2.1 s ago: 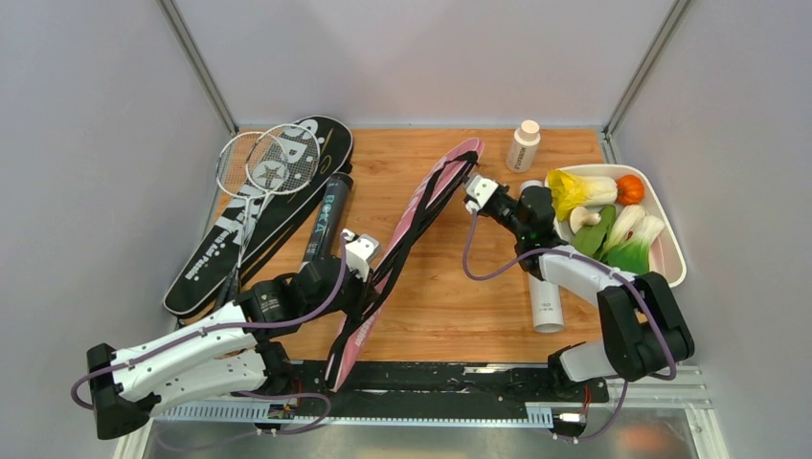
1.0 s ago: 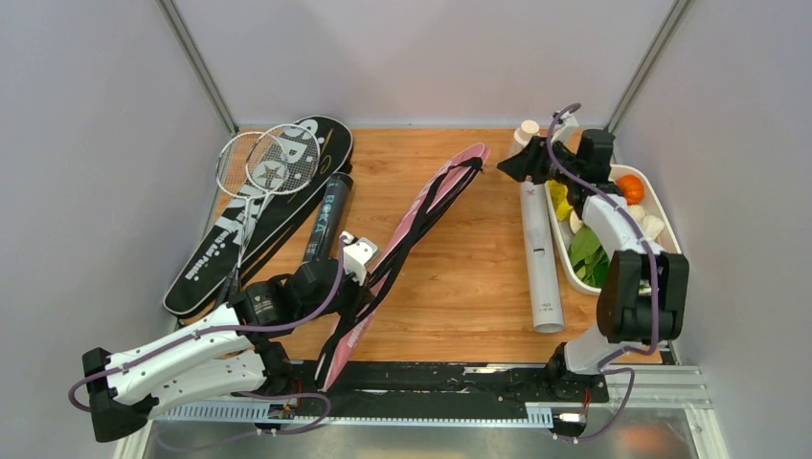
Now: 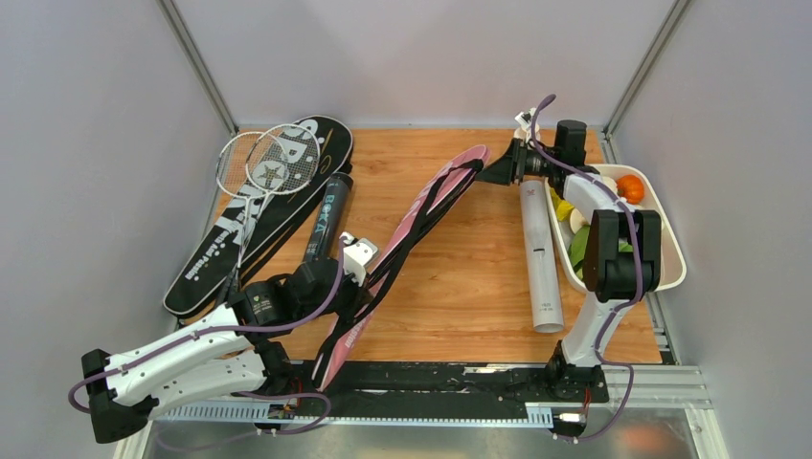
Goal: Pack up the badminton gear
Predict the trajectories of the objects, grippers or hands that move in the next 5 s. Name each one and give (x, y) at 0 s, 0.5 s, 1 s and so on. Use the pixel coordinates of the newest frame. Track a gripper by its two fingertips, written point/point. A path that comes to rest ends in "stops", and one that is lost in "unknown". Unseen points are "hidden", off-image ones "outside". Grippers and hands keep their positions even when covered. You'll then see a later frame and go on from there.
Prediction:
pink racket cover: (401, 247) (403, 243) (406, 238) (408, 233) (413, 233) (419, 232) (422, 237) (422, 237) (419, 238) (420, 235) (423, 232)
robot's left gripper: (373, 296)/(373, 296) (373, 296)/(373, 296) (373, 293)/(373, 293) (381, 285)/(381, 285) (392, 276)/(392, 276) (391, 255)/(407, 265) (413, 234)/(433, 243) (425, 238)/(434, 242) (414, 231)/(423, 232) (418, 227)/(424, 227) (422, 223)/(427, 222)
robot's right gripper: (476, 176)/(479, 173) (476, 175)/(477, 174) (471, 176)/(471, 176) (443, 205)/(443, 205) (399, 259)/(399, 259) (414, 273)/(414, 273) (423, 281)/(423, 281) (429, 285)/(429, 285) (422, 300)/(422, 300) (396, 339)/(396, 339) (362, 371)/(362, 371)

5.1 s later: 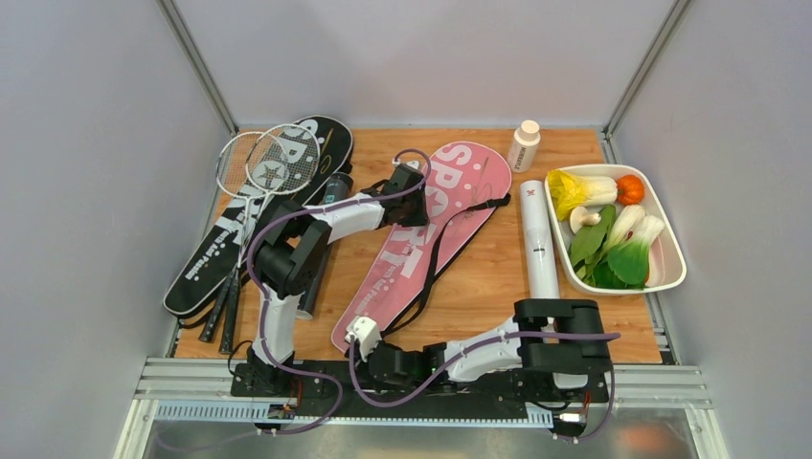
pink racket cover: (424, 231) (424, 231) (424, 231) (422, 224) (421, 215) (419, 206) stops
robot's left gripper: (422, 222)/(427, 222) (419, 220)/(425, 219) (377, 202)/(388, 202) (289, 200)/(305, 198) (222, 231)/(238, 226) (269, 239)/(279, 236) (329, 228)/(337, 226) (303, 189)/(315, 188) (236, 230)/(256, 226) (251, 241)/(254, 241) (247, 223)/(247, 223)
robot's right gripper: (357, 371)/(357, 371) (361, 385)/(375, 367) (418, 288)/(440, 287) (426, 235)/(449, 237) (432, 225)/(456, 224) (429, 228)/(453, 224) (434, 223)/(459, 218) (432, 223)/(457, 219) (428, 223)/(452, 218) stops

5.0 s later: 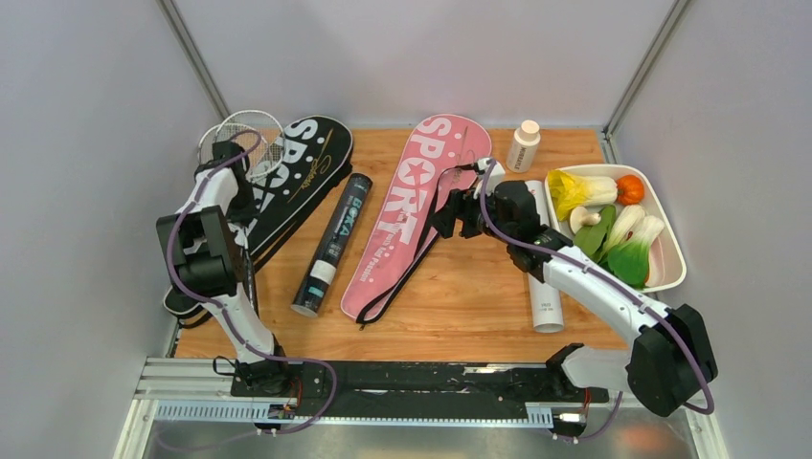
white badminton racket: (249, 209) (299, 155) (398, 183) (412, 213) (414, 214) (414, 214) (418, 211) (419, 206) (417, 199) (404, 217) (385, 251)
white badminton racket: (237, 221) (286, 161) (390, 190) (405, 224) (409, 227) stops
black shuttlecock tube: (332, 245) (347, 247) (329, 244) (313, 238) (310, 237) (312, 238) (322, 242) stops
robot's left gripper: (247, 225)/(247, 225) (299, 179)/(299, 179) (395, 215)/(395, 215) (401, 232)/(416, 230) (327, 184)/(346, 185) (270, 225)/(289, 226) (260, 233)/(279, 237) (260, 235)/(269, 237) (265, 234)/(265, 234) (273, 218)/(273, 218) (276, 212)/(276, 212)
robot's right gripper: (429, 219)/(453, 213) (432, 217)/(456, 212) (440, 227)/(464, 225) (430, 235)/(450, 237) (419, 233)/(430, 235) (418, 214)/(425, 215) (417, 212)/(417, 212) (424, 208)/(424, 208) (427, 203)/(427, 203) (387, 235)/(387, 235) (386, 247)/(386, 247)

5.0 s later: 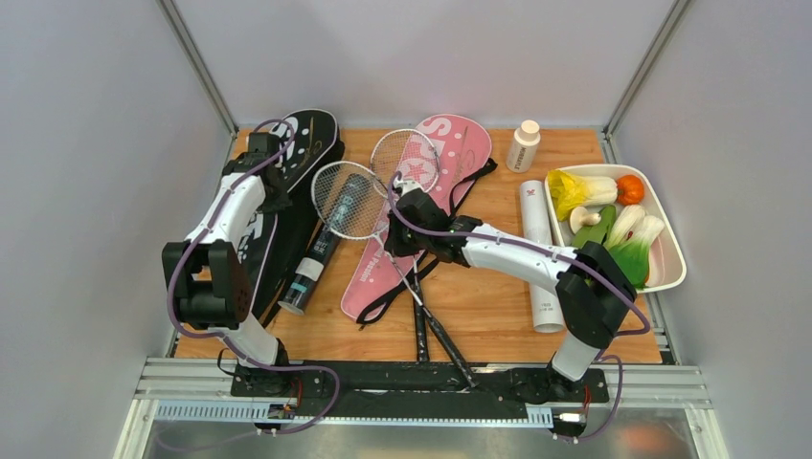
black racket cover: (279, 210) (282, 210) (284, 210) (285, 210) (286, 210) (287, 210) (286, 209) (286, 209) (283, 208) (273, 203) (257, 196)
white badminton racket: (384, 251) (400, 253) (404, 251) (405, 251) (405, 251) (400, 247) (380, 240) (351, 234) (321, 221) (293, 199) (270, 194)
robot's left gripper: (276, 212)/(276, 212) (278, 209)/(278, 209) (282, 209)/(282, 209) (282, 210)/(282, 210) (284, 211)/(284, 211) (287, 212)/(287, 212) (285, 207)/(285, 207) (279, 199)/(279, 199) (288, 205)/(288, 205) (292, 202)/(292, 202) (275, 200)/(275, 200)
robot's right gripper: (386, 247)/(386, 247) (384, 247)/(397, 242) (404, 268)/(416, 262) (421, 301)/(439, 290) (433, 332)/(449, 323) (434, 329)/(438, 327) (420, 324)/(425, 323) (396, 319)/(403, 317) (328, 277)/(336, 275) (309, 238)/(316, 238) (289, 237)/(296, 238)

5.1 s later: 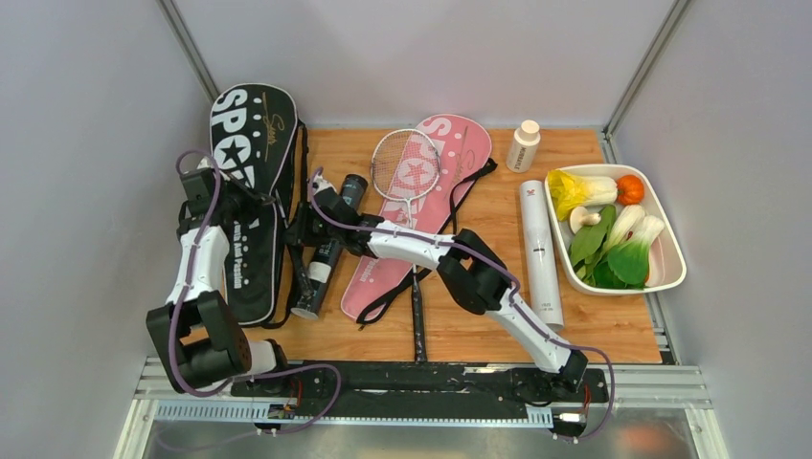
black racket cover: (255, 195) (248, 202) (249, 213) (249, 212) (249, 207) (253, 202) (256, 189) (278, 161) (363, 172) (388, 190) (378, 201)
white badminton racket: (266, 193) (262, 197) (265, 203) (265, 203) (266, 201) (267, 198) (269, 185) (293, 154) (372, 166) (396, 186) (390, 199)
robot's left gripper: (274, 199)/(274, 199) (263, 235)/(275, 224) (255, 260)/(275, 253) (256, 267)/(272, 263) (267, 237)/(267, 237) (285, 232)/(285, 232) (292, 221)/(292, 221) (312, 205)/(312, 205) (407, 235)/(407, 235) (404, 252)/(404, 252) (397, 250)/(397, 250)
robot's right gripper: (287, 235)/(293, 236) (281, 233)/(286, 234) (286, 232)/(292, 233) (287, 231)/(293, 232) (291, 229)/(296, 230) (287, 227)/(293, 229) (293, 224)/(298, 226) (315, 179)/(321, 180) (401, 211)/(407, 213) (399, 228)/(406, 229) (393, 238)/(403, 238)

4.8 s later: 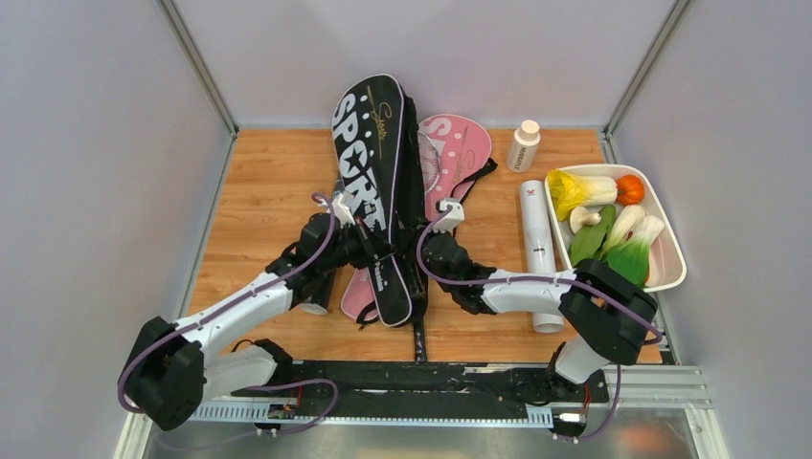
black racket cover: (381, 191) (373, 214) (369, 218) (366, 221) (363, 224) stops
white badminton racket: (390, 190) (390, 213) (385, 218) (380, 224) (376, 229) (375, 230) (372, 228) stops
robot's left gripper: (398, 250)/(398, 250) (399, 258)/(399, 258) (392, 277)/(392, 277) (392, 279)/(392, 279) (391, 284)/(391, 284) (387, 279)/(387, 279) (380, 271)/(380, 271) (378, 277)/(378, 277) (375, 286)/(375, 286) stops
robot's right gripper: (396, 230)/(403, 230) (391, 249)/(397, 249) (400, 259)/(415, 256) (409, 299)/(419, 296) (397, 301)/(400, 301) (384, 295)/(388, 296) (371, 291)/(375, 293) (372, 289)/(384, 294) (388, 277)/(398, 279) (383, 263)/(393, 264) (381, 263)/(381, 263)

